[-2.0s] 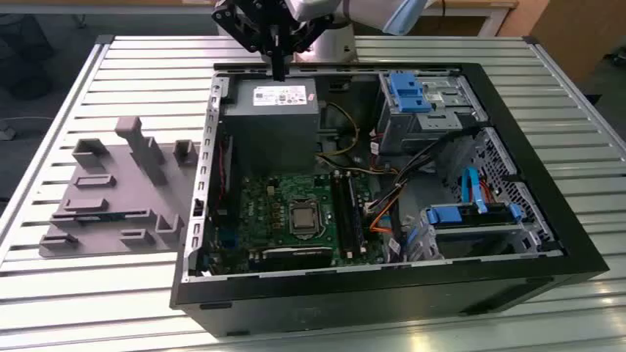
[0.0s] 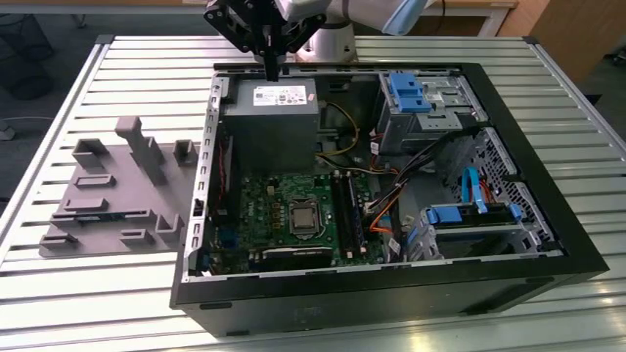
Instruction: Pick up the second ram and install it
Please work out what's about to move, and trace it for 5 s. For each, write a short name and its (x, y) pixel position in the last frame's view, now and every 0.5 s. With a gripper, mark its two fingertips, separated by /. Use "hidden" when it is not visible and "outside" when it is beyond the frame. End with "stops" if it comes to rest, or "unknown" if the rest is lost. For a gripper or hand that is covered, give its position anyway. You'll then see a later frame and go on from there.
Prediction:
gripper: (273, 81)/(273, 81) (272, 81)/(271, 81) (270, 81)/(269, 81) (268, 82)/(268, 82) (266, 82)/(266, 82) (265, 82)/(264, 82) (263, 82)/(262, 82) (261, 82)/(261, 82) (259, 82)/(259, 82) stops

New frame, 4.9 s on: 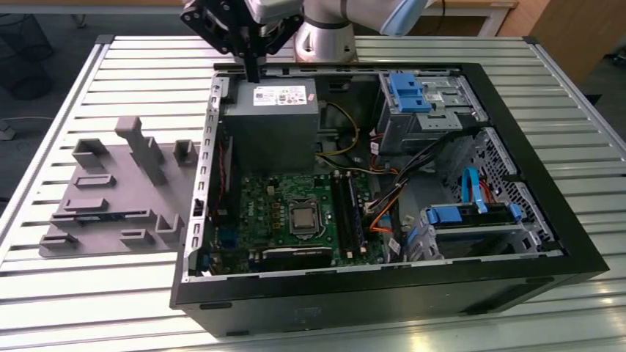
gripper: (255, 83)/(255, 83) (253, 83)/(253, 83) (251, 83)/(251, 83) (249, 83)/(249, 83) (248, 83)/(247, 83) (246, 83)/(245, 83) (244, 84)/(244, 84) (242, 84)/(242, 84) (240, 84)/(240, 84) stops

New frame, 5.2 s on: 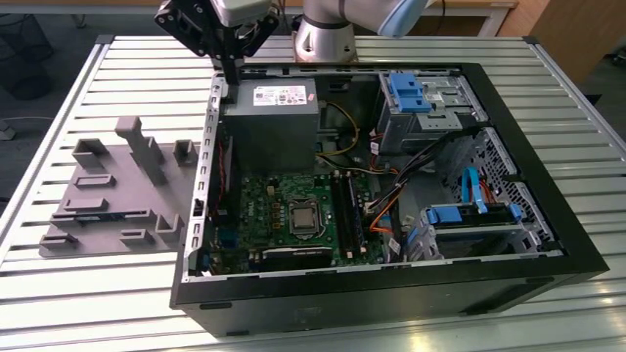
gripper: (235, 85)/(235, 85) (233, 85)/(232, 85) (230, 85)/(230, 85) (228, 85)/(227, 85) (225, 85)/(225, 85) (223, 86)/(223, 86) (221, 86)/(220, 86) (217, 86)/(217, 86) (214, 87)/(214, 87) (211, 87)/(211, 87) (209, 87)/(209, 87)

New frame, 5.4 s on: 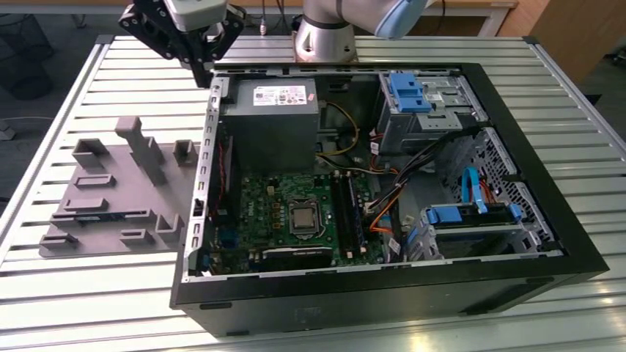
gripper: (207, 88)/(207, 88) (205, 88)/(204, 88) (202, 88)/(202, 88) (200, 89)/(199, 89) (198, 89)/(197, 89) (195, 89)/(194, 89) (192, 90)/(192, 90) (189, 90)/(189, 90) (186, 92)/(186, 92) (180, 97)/(180, 97) (172, 102)/(171, 102)

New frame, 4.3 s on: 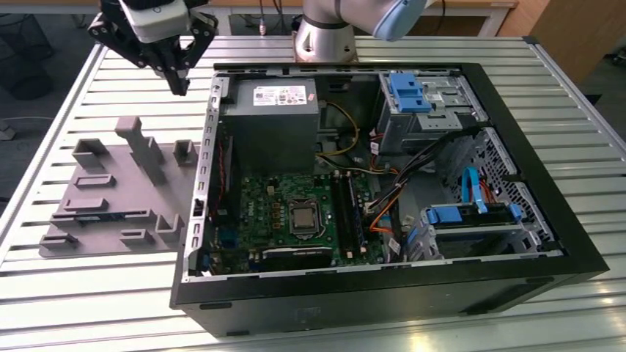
gripper: (183, 95)/(182, 95) (176, 101)/(175, 101) (164, 103)/(164, 103) (153, 103)/(153, 103) (153, 103)/(152, 103) (151, 103)/(150, 103) (147, 104)/(146, 104) (142, 104)/(142, 104) (136, 104)/(136, 104) (130, 104)/(130, 104) (124, 105)/(124, 105)

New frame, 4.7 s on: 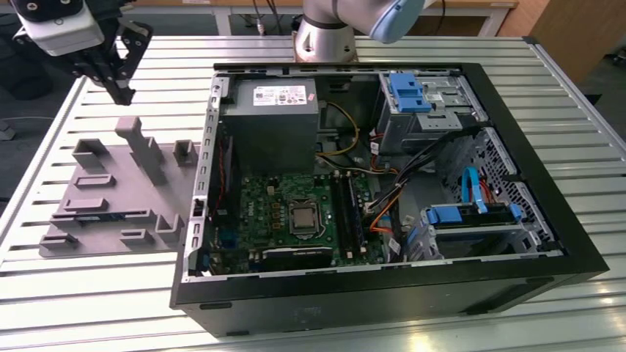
gripper: (128, 104)/(128, 104) (122, 105)/(122, 105) (117, 105)/(116, 105) (112, 106)/(111, 106) (105, 109)/(104, 109) (96, 112)/(95, 112) (87, 117)/(86, 117) (78, 124)/(77, 124) (70, 128)/(70, 128) (61, 129)/(60, 129) (51, 130)/(50, 130)

